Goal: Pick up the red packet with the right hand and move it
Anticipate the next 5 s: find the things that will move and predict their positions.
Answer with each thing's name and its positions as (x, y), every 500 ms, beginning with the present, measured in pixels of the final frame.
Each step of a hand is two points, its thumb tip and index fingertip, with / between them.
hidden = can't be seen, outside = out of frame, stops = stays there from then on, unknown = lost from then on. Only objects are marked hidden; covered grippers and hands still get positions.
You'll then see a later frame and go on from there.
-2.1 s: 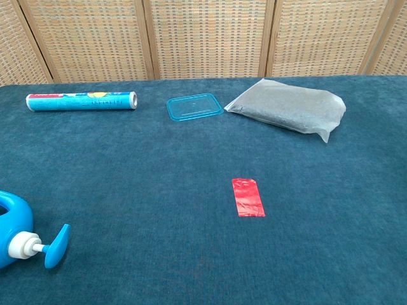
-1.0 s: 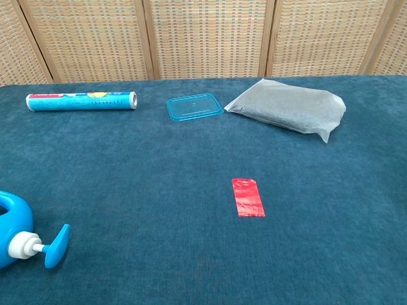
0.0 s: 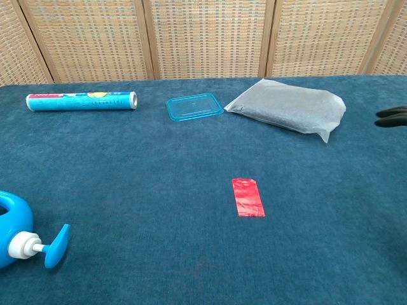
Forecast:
red packet: (248, 198) (248, 198) (248, 198) (248, 198) (248, 198) (248, 198) (248, 198) (247, 196) (246, 192) (248, 186) (246, 187)
right robot hand: (406, 219)/(376, 123) (374, 228)/(326, 136) (334, 227)/(288, 140) (302, 225)/(263, 143) (277, 224)/(242, 147) (259, 222)/(231, 150) (255, 220)/(231, 150) (252, 214)/(230, 148) (248, 202)/(229, 141) (252, 182)/(232, 132) (254, 188)/(234, 132)

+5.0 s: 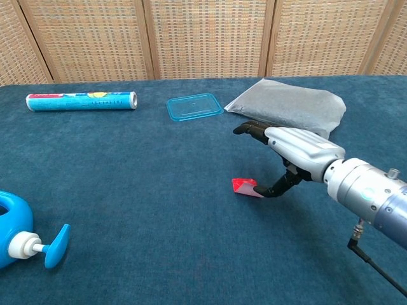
red packet: (246, 187) (248, 198) (248, 198) (248, 198) (248, 197) (247, 194) stops
right robot hand: (254, 189)/(234, 132) (259, 203)/(235, 132) (254, 214)/(230, 143) (256, 220)/(234, 151) (251, 216)/(232, 149) (249, 208)/(236, 162) (249, 208)/(244, 186) (249, 203)/(246, 192) (249, 198)/(246, 192) stops

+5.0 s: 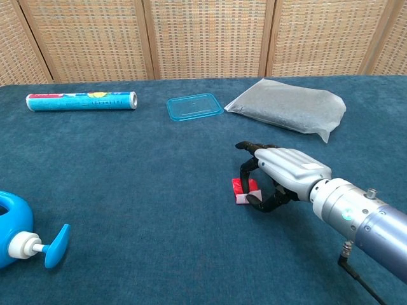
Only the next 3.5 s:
red packet: (247, 191) (247, 191) (246, 189) (242, 174) (241, 168) (242, 139) (263, 122) (276, 129)
right robot hand: (248, 197)/(246, 193) (248, 196)/(246, 192) (246, 192)/(244, 188) (238, 167)/(236, 163) (237, 156)/(235, 152) (246, 128)/(244, 123) (274, 105)/(273, 99) (295, 107)/(293, 102)

